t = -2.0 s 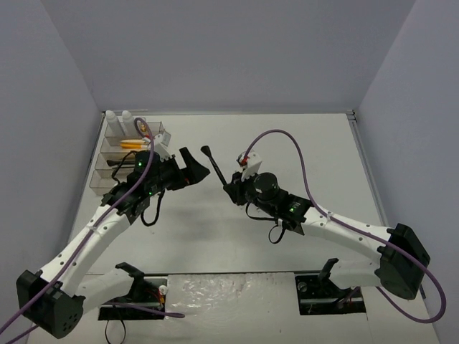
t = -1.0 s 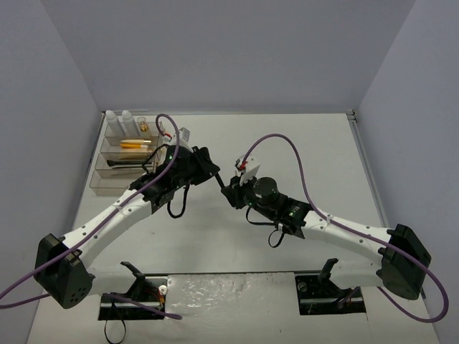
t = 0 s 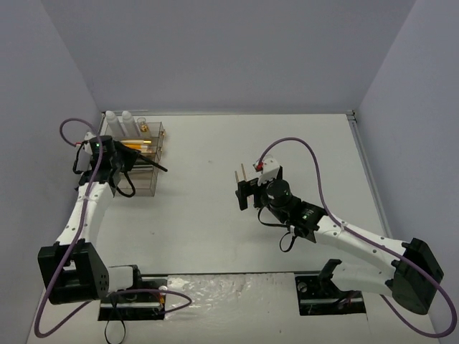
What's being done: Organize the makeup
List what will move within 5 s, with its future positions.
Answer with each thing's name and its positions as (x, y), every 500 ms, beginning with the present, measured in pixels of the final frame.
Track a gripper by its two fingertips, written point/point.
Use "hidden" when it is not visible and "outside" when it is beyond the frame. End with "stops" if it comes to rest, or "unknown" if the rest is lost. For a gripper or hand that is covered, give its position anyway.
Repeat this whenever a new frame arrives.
black makeup brush: (144, 158) (130, 163) (131, 164) (131, 170) (131, 170) (131, 170) hidden (131, 170) stops
thin white brush with gold tip: hidden (256, 195) (256, 195) (256, 195) hidden hidden hidden (235, 182) (221, 183) (208, 180) (169, 173)
robot's left gripper: (138, 154)/(139, 151) (121, 161)/(121, 158) (121, 160)/(122, 153) (112, 161)/(118, 139) (121, 176)/(146, 168) (133, 183)/(159, 181) (152, 184)/(176, 182) (196, 184)/(217, 183) (213, 175)/(224, 174) (222, 172)/(223, 172) (166, 166)/(168, 164)
robot's right gripper: (237, 191)/(262, 180) (249, 187)/(275, 178) (251, 189)/(276, 180) (252, 191)/(276, 183) (253, 199)/(267, 194) (255, 200)/(259, 199) (261, 197)/(263, 197) (232, 190)/(234, 190) (224, 188)/(225, 187) (221, 189)/(228, 185) (226, 195)/(249, 184)

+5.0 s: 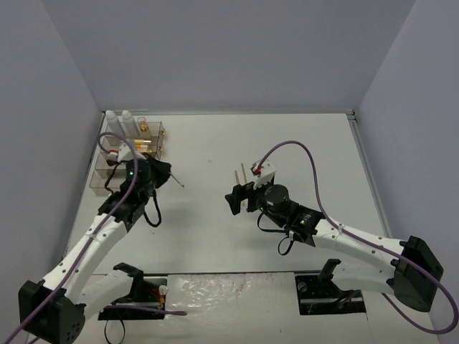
thin white brush with gold tip: (169, 173) (131, 180) (126, 181) (130, 180) stops
gold makeup pencil: (245, 181) (245, 181) (245, 181) (245, 181) (245, 181) (246, 181) (242, 174) (228, 166) (224, 169) (223, 167) (189, 171)
robot's left gripper: (166, 166)/(168, 164) (115, 178)/(116, 176) (118, 180)/(118, 176) (109, 183)/(117, 160) (120, 171)/(145, 162) (133, 184)/(160, 186) (153, 182)/(179, 183) (196, 170)/(220, 170) (217, 163)/(228, 160) (226, 161)/(228, 160) (191, 157)/(193, 156)
robot's right gripper: (226, 195)/(249, 184) (236, 196)/(261, 186) (242, 196)/(267, 186) (252, 192)/(275, 185) (249, 194)/(264, 190) (248, 187)/(254, 186) (252, 184)/(253, 183) (233, 178)/(234, 178) (229, 182)/(231, 181) (228, 183)/(231, 181) (228, 188)/(249, 178)

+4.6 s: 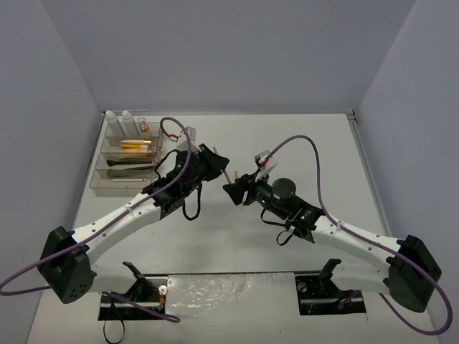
gold makeup pencil: (223, 167) (177, 172) (131, 177) (127, 180) (127, 184) (127, 186) hidden hidden hidden hidden hidden
robot's left gripper: (226, 160)/(228, 159) (168, 157)/(169, 155) (120, 172)/(121, 170) (117, 176)/(118, 173) (115, 184)/(118, 169) (100, 175)/(117, 155) (131, 179)/(158, 176) (131, 182)/(158, 180) stops
robot's right gripper: (225, 185)/(234, 180) (231, 187)/(253, 178) (237, 189)/(262, 179) (242, 190)/(267, 181) (242, 193)/(266, 183) (237, 197)/(259, 188) (248, 200)/(257, 197) (244, 200)/(253, 197) (243, 200)/(250, 197) (242, 196)/(248, 194) (252, 195)/(258, 194)

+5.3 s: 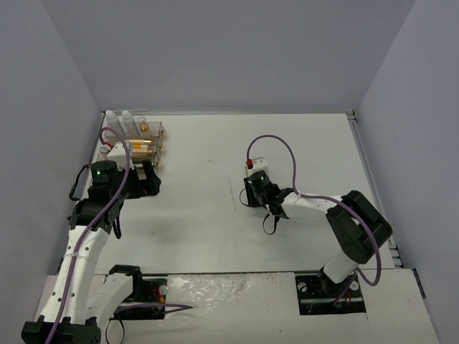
gold makeup pencil: (249, 183) (248, 182) (249, 184) (221, 174) (211, 180) (209, 177) (182, 172) (133, 174) (129, 181) (130, 187) (130, 188)
robot's left gripper: (132, 183)/(158, 180) (132, 183)/(159, 181) (135, 184)/(162, 180) (178, 183)/(200, 178) (203, 179)/(217, 175) (208, 171)/(210, 171) (182, 165)/(184, 164) (122, 171)/(123, 169) (121, 178)/(121, 175) (115, 185)/(119, 164) (160, 160)/(182, 149)
robot's right gripper: (251, 195)/(259, 193) (248, 193)/(255, 191) (254, 194)/(255, 194) (229, 189)/(230, 188) (217, 193)/(218, 192) (217, 194)/(219, 192) (218, 196)/(240, 184) (234, 197)/(258, 187) (243, 195)/(268, 186) (247, 196)/(272, 188) (260, 193)/(287, 187)

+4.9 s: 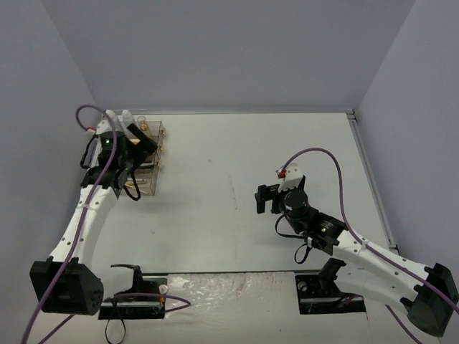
white makeup pencil: (233, 192) (233, 192) (233, 192) (232, 192) (209, 188) (148, 175) (127, 174) (127, 179) stops
robot's left gripper: (135, 161)/(154, 144) (209, 175)/(234, 172) (227, 192)/(238, 191) (232, 192)/(234, 192) (221, 194)/(222, 194) (149, 166)/(150, 165) (120, 170)/(120, 169) (123, 183)/(124, 181) (122, 184)/(123, 176) (98, 168)/(115, 146) (84, 184)/(121, 181)
robot's right gripper: (256, 194)/(282, 187) (273, 191)/(300, 187) (280, 192)/(307, 189) (280, 192)/(308, 189) (280, 193)/(308, 190) (280, 193)/(308, 190) (280, 193)/(307, 190) (279, 194)/(306, 190) (278, 194)/(306, 190) (274, 187)/(302, 183) (297, 169)/(329, 166)

